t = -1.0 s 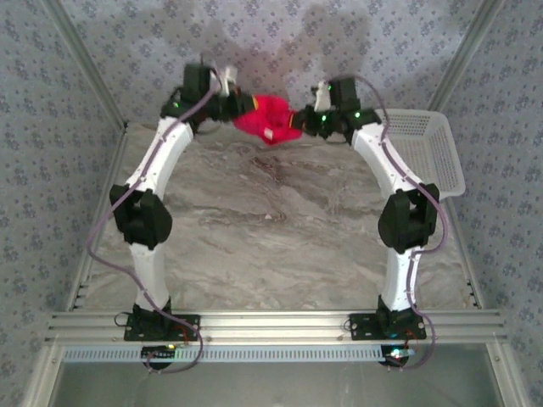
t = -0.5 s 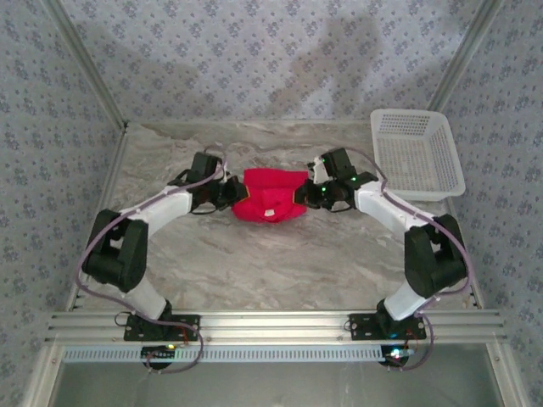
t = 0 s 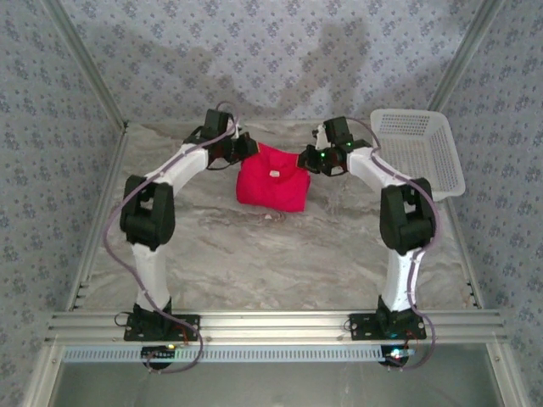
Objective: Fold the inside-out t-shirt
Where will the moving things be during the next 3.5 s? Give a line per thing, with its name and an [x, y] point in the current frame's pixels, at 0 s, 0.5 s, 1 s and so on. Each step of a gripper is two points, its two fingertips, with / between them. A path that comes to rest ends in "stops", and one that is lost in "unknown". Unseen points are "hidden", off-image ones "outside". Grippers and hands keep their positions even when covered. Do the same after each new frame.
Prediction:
red t-shirt: [273, 179] [272, 179] [271, 179] [271, 180] [266, 162] [260, 144] stops
robot's left gripper: [257, 151]/[257, 151] [258, 160]/[264, 157] [254, 149]/[262, 145] [249, 178]/[255, 172] [236, 141]/[242, 135] [224, 134]/[243, 132] [171, 194]/[199, 198] [150, 208]/[180, 206]
robot's right gripper: [298, 165]/[299, 166] [304, 171]/[307, 173] [290, 169]/[294, 171] [288, 185]/[291, 187] [273, 141]/[277, 146] [292, 122]/[317, 131] [365, 200]/[395, 203] [372, 194]/[402, 199]

